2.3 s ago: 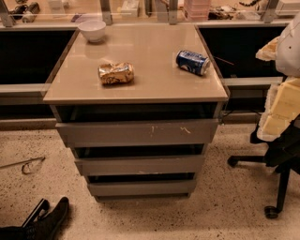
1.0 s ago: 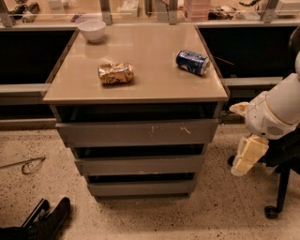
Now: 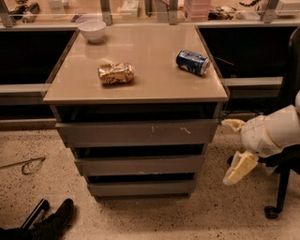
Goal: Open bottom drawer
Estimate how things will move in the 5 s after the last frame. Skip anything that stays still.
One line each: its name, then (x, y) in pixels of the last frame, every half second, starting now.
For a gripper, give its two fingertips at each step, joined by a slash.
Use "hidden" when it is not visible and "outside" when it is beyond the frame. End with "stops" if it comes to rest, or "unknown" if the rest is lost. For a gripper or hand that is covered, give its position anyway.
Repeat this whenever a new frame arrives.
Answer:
white robot gripper with yellow fingers: (222, 122)/(226, 182) (212, 133)/(217, 190) (203, 144)/(208, 198) (194, 154)/(200, 206) (188, 164)/(195, 213) (183, 169)/(188, 215) (176, 173)/(180, 217) (172, 174)/(177, 217) (170, 176)/(172, 219) (168, 186)/(168, 229) (168, 186)/(165, 230)

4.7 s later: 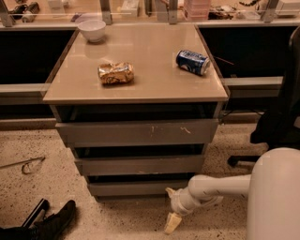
white robot gripper with yellow fingers: (167, 189)/(167, 233) (168, 185)/(164, 229) (168, 183)/(162, 226) (167, 182)/(160, 223) (164, 180)/(155, 219) (161, 178)/(152, 216) (157, 174)/(148, 211) (157, 175)/(148, 212) (158, 177)/(148, 213) (158, 178)/(148, 215) (158, 180)/(150, 218)

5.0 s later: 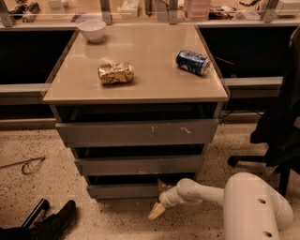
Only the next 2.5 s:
gray drawer: (142, 188) (141, 191) (141, 195) (141, 198) (141, 203) (141, 206)
white robot gripper with yellow fingers: (158, 180)/(150, 218) (158, 185)/(151, 223) (157, 189)/(152, 229) (158, 196)/(154, 233) (162, 207)/(159, 237) (165, 215)/(162, 238)

